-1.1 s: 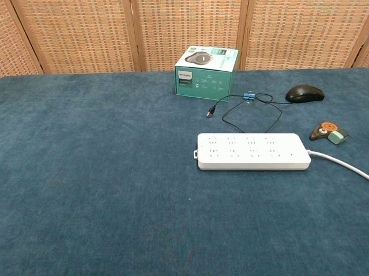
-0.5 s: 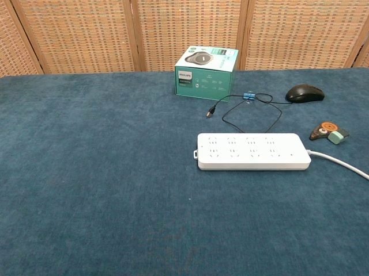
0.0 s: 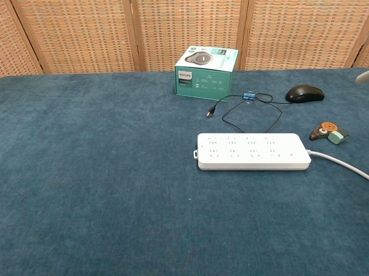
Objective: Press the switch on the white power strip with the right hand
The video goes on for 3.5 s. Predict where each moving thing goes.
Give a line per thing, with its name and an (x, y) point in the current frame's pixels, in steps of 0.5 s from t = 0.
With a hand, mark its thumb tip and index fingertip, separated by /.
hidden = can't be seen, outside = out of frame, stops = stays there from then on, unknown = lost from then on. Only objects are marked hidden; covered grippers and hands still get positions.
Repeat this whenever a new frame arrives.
right robot hand: (368, 92)/(356, 81) (342, 140)/(309, 131) (314, 144)/(289, 139) (308, 148)/(286, 143) (308, 148)/(287, 145) (306, 148)/(286, 147) (310, 133)/(288, 131) (317, 107)/(292, 103)

